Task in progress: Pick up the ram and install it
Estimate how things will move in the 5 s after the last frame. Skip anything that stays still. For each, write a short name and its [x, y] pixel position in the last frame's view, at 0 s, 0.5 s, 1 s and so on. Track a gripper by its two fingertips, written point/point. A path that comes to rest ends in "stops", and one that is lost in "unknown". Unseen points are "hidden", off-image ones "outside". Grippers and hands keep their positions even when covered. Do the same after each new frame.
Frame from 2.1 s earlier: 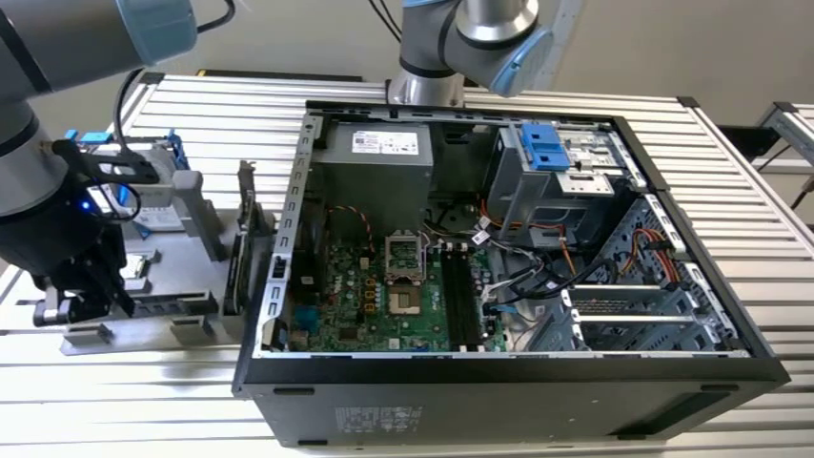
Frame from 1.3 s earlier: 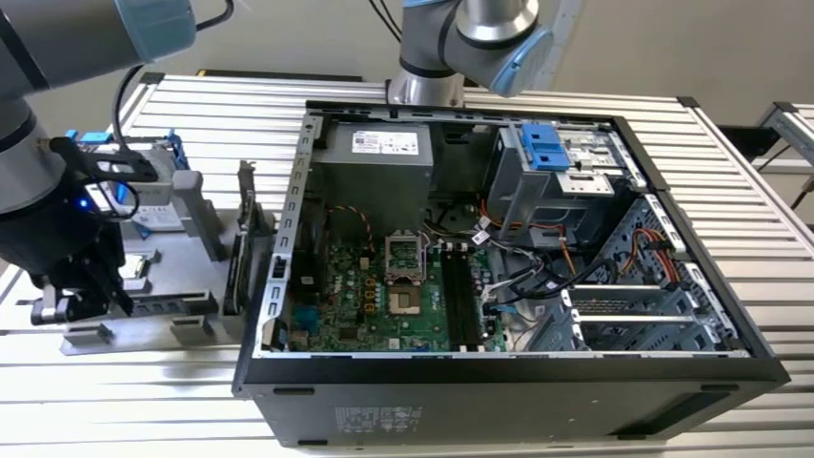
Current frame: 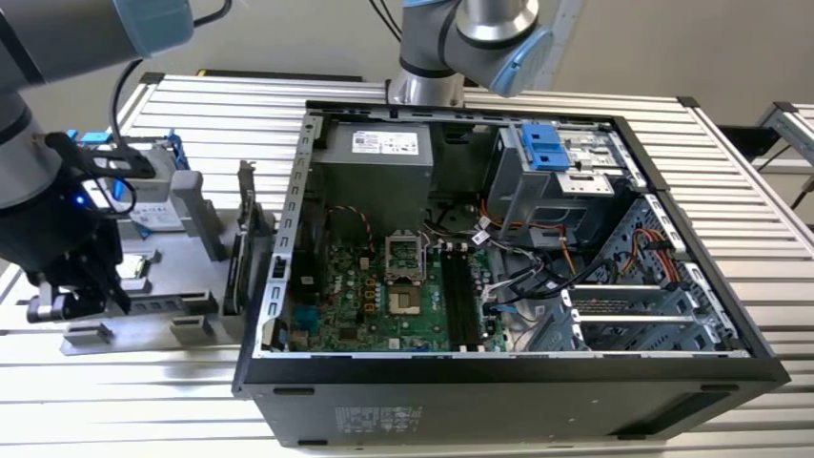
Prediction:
RAM stick: [114, 308] [114, 307] [113, 306] [112, 306] [111, 304] [110, 303] [108, 302] [107, 300] stops
gripper: [118, 309]/[118, 309] [117, 308]/[117, 308] [115, 307]/[115, 307] [114, 306]/[114, 306] [113, 305]/[113, 305] [111, 303]/[111, 303] [109, 301]/[109, 301] [107, 299]/[107, 299] stops

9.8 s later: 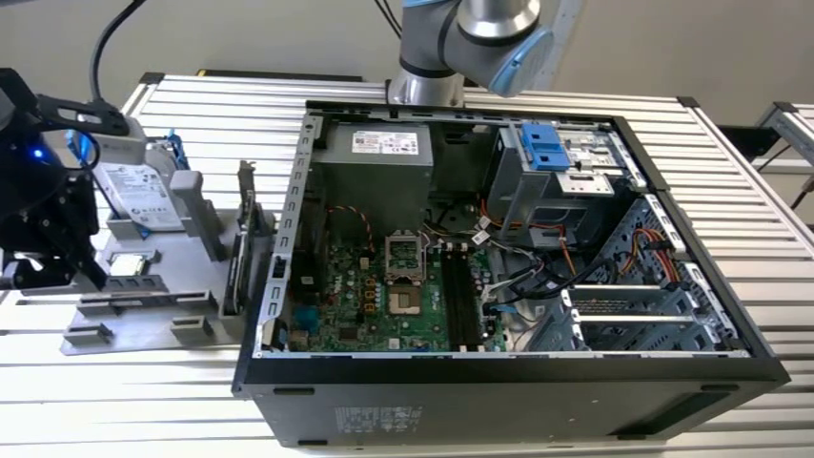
RAM stick: [92, 286] [90, 284] [88, 283] [88, 281] [88, 281] [86, 280] [84, 278] stops

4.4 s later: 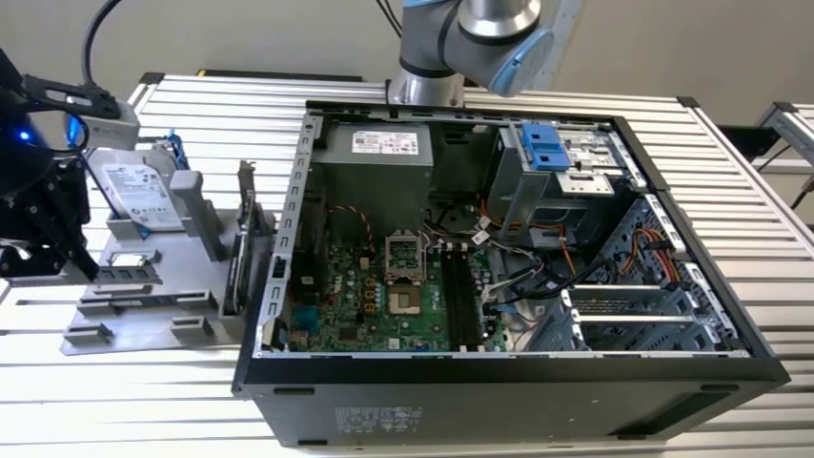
RAM stick: [83, 276] [81, 274] [80, 272] [78, 270] [77, 268] stops
gripper: [84, 275]/[84, 275] [83, 273]/[83, 273] [81, 271]/[81, 271] [79, 268]/[79, 268] [77, 266]/[77, 266] [76, 265]/[76, 265] stops

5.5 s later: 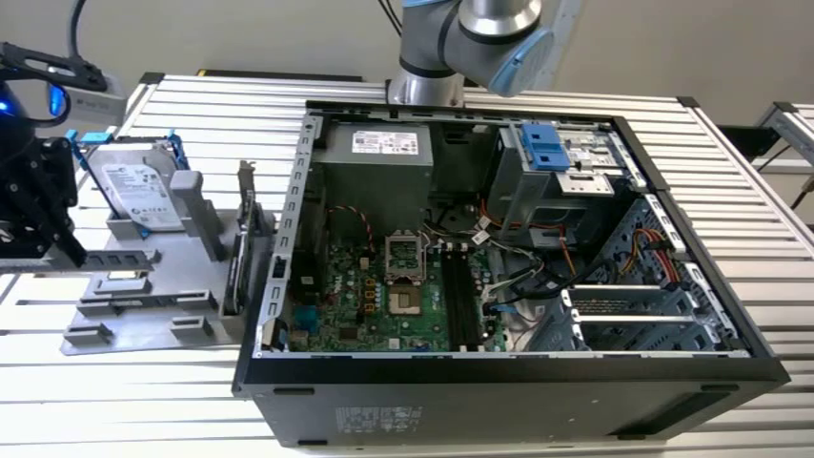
RAM stick: [73, 263] [69, 260] [67, 257] [66, 254] stops
gripper: [72, 260]/[72, 260] [70, 257]/[70, 257] [67, 254]/[67, 254] [66, 253]/[66, 253] [65, 252]/[65, 252] [65, 251]/[65, 251] stops

